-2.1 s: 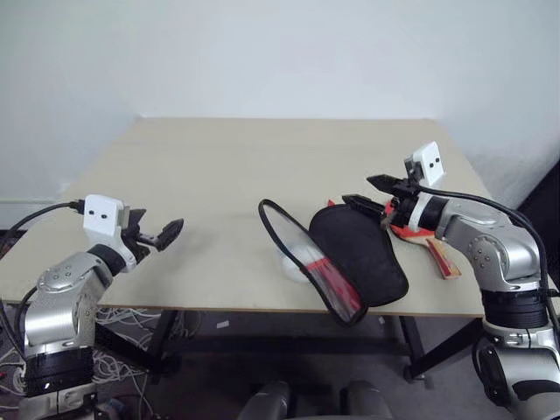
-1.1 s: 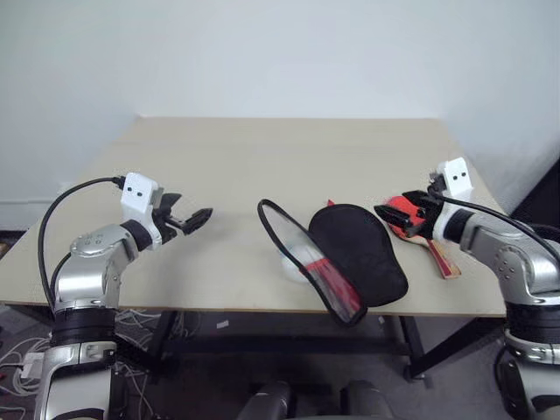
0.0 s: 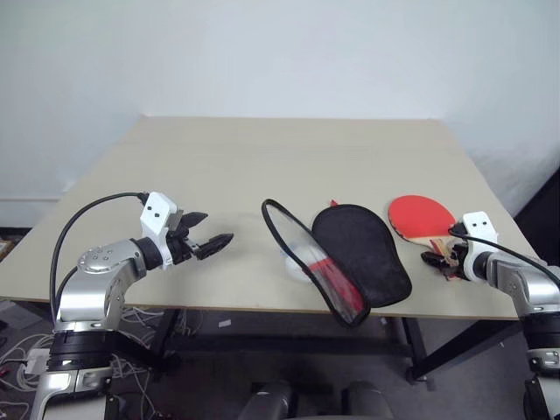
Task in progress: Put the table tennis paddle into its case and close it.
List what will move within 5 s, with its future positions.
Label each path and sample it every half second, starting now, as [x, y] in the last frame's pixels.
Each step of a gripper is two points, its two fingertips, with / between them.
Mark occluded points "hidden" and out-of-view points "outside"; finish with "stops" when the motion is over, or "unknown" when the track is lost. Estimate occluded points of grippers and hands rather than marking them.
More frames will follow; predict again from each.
red table tennis paddle: [423, 231] [424, 231] [406, 220] [370, 220] [358, 245] [358, 246] [358, 246] [358, 246] [365, 247] [373, 249] [373, 249]
red and black paddle case: [338, 260] [338, 260] [338, 260] [338, 260] [338, 260] [338, 260] [338, 260] [340, 259] [360, 250] [375, 251] [376, 256]
blue and white plush zipper charm: [303, 262] [303, 262] [303, 262] [303, 262] [303, 262] [303, 262] [303, 262] [304, 262] [312, 263] [319, 263] [320, 263]
left gripper: [208, 214]/[234, 234] [224, 213]/[243, 240] [236, 209]/[250, 243] [235, 207]/[250, 241] [234, 207]/[250, 241] [231, 208]/[247, 240] [231, 216]/[242, 236] [261, 226]/[262, 230] [333, 216]/[335, 220] [362, 242]/[363, 246] [373, 274]/[374, 279]
right gripper: [448, 232]/[421, 255] [447, 243]/[429, 254] [426, 241]/[416, 245] [392, 244]/[381, 249] [379, 262]/[365, 272] [396, 240]/[375, 259] [419, 215]/[401, 245] [425, 209]/[416, 248] [428, 195]/[418, 236] [428, 196]/[417, 237] [426, 203]/[414, 243]

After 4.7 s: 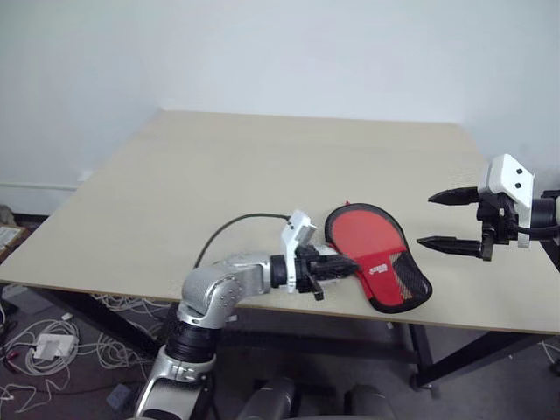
red table tennis paddle: [374, 249] [373, 249] [373, 249] [373, 249] [372, 250] [370, 252] [368, 254] [361, 259] [349, 271] [352, 282] [351, 287]
red and black paddle case: [377, 256] [375, 256] [375, 256] [375, 256] [375, 257] [374, 258] [373, 260] [364, 266] [350, 279] [352, 290] [351, 294]
blue and white plush zipper charm: [320, 263] [319, 263] [316, 263] [315, 263] [316, 262] [314, 262] [312, 261] [305, 260] [294, 262] [292, 271] [287, 276]
left gripper: [358, 263]/[359, 268] [382, 282]/[384, 286] [384, 292]/[385, 297] [388, 295]/[389, 300] [391, 284]/[392, 289] [382, 279]/[383, 284] [366, 285]/[367, 289] [350, 291]/[351, 295] [329, 305]/[329, 309] [332, 318]/[332, 323] [308, 284]/[314, 294]
right gripper: [428, 199]/[417, 241] [425, 205]/[413, 245] [423, 205]/[410, 245] [419, 205]/[407, 245] [416, 205]/[403, 245] [414, 204]/[401, 245] [412, 204]/[399, 245] [409, 202]/[395, 243] [404, 202]/[390, 242] [399, 203]/[386, 243] [378, 213]/[368, 243]

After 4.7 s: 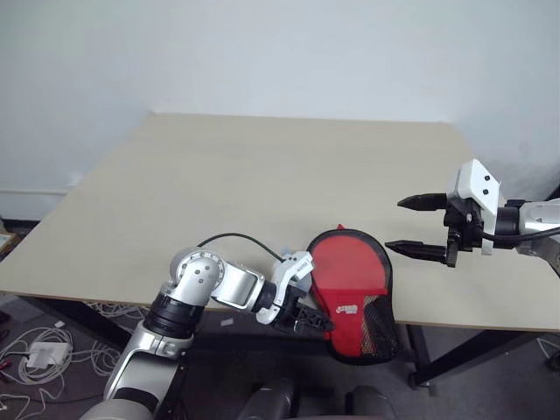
red table tennis paddle: [353, 287] [349, 287] [346, 287] [344, 287] [340, 285] [339, 285] [339, 285] [339, 285] [335, 285] stops
red and black paddle case: [353, 294] [349, 294] [346, 294] [344, 294] [340, 292] [339, 292] [339, 292] [339, 292] [335, 291] stops
blue and white plush zipper charm: [291, 275] [284, 276] [277, 277] [277, 278] [277, 278] [279, 278] [278, 279] [264, 247] [270, 234] [271, 238] [264, 237]
left gripper: [333, 324]/[333, 328] [291, 258]/[301, 271] [248, 192]/[269, 213] [256, 240]/[275, 257] [258, 260]/[277, 275] [265, 263]/[285, 279] [267, 267]/[282, 276] [260, 241]/[263, 244] [268, 228]/[272, 232] [269, 231]/[274, 236] [262, 230]/[266, 234]
right gripper: [397, 204]/[384, 244] [366, 219]/[357, 243] [334, 234]/[330, 241] [322, 239]/[320, 243] [322, 253]/[321, 256] [320, 256]/[319, 260] [319, 256]/[318, 260] [318, 256]/[317, 260] [315, 256]/[314, 260] stops

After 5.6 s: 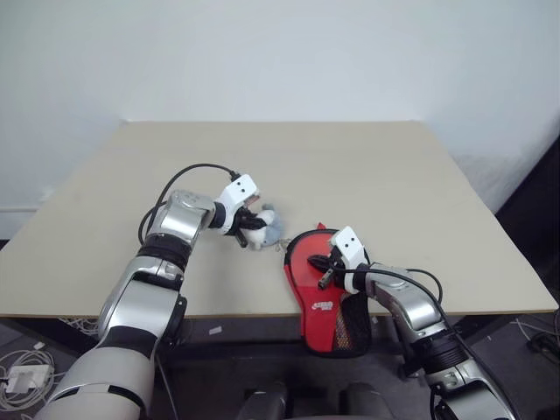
blue and white plush zipper charm: [263, 228] [282, 210] [312, 208] [325, 232] [328, 231] [330, 234] [329, 233] [330, 231] [330, 230] [328, 220] [326, 210]
left gripper: [263, 220]/[266, 224] [284, 202]/[288, 206] [313, 202]/[318, 208] [323, 220]/[328, 233] [313, 192]/[322, 223] [289, 182]/[296, 198] [279, 222]/[281, 225] [278, 227]/[280, 229] [286, 229]/[287, 232] [306, 239]/[307, 242] [325, 253]/[327, 257]
right gripper: [308, 257]/[307, 261] [308, 257]/[307, 261] [307, 258]/[306, 261] [306, 258]/[305, 262] [307, 262]/[305, 266] [321, 249]/[312, 264] [334, 215]/[316, 246] [335, 218]/[317, 246] [336, 223]/[324, 238] [331, 218]/[327, 223] [330, 207]/[325, 211]

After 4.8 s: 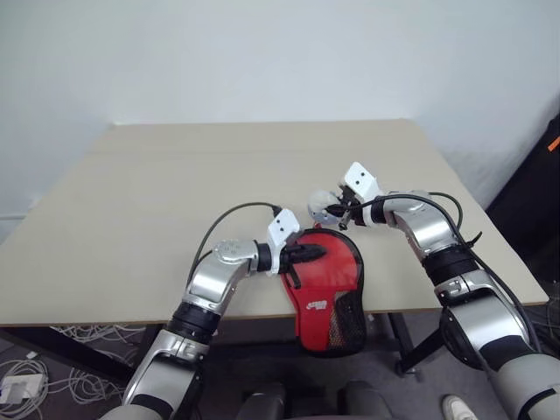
blue and white plush zipper charm: [326, 207] [326, 213] [336, 211] [345, 212] [359, 210] [381, 227] [393, 267] [392, 310] [401, 353] [389, 363] [372, 364]
left gripper: [325, 249]/[326, 252] [326, 261]/[327, 264] [326, 261]/[327, 264] [326, 261]/[327, 265] [326, 262]/[328, 265] [327, 263]/[329, 266] [325, 264]/[327, 267] [325, 266]/[327, 268] [326, 266]/[327, 269] [302, 256]/[309, 266] [272, 245]/[286, 260]
right gripper: [330, 205]/[326, 209] [329, 211]/[325, 214] [338, 209]/[333, 213] [347, 208]/[343, 213] [362, 206]/[358, 210] [385, 223]/[381, 228] [401, 260]/[396, 271] [401, 301]/[396, 315] [411, 343]/[407, 359] [397, 312]/[390, 332] [376, 263]/[364, 286]

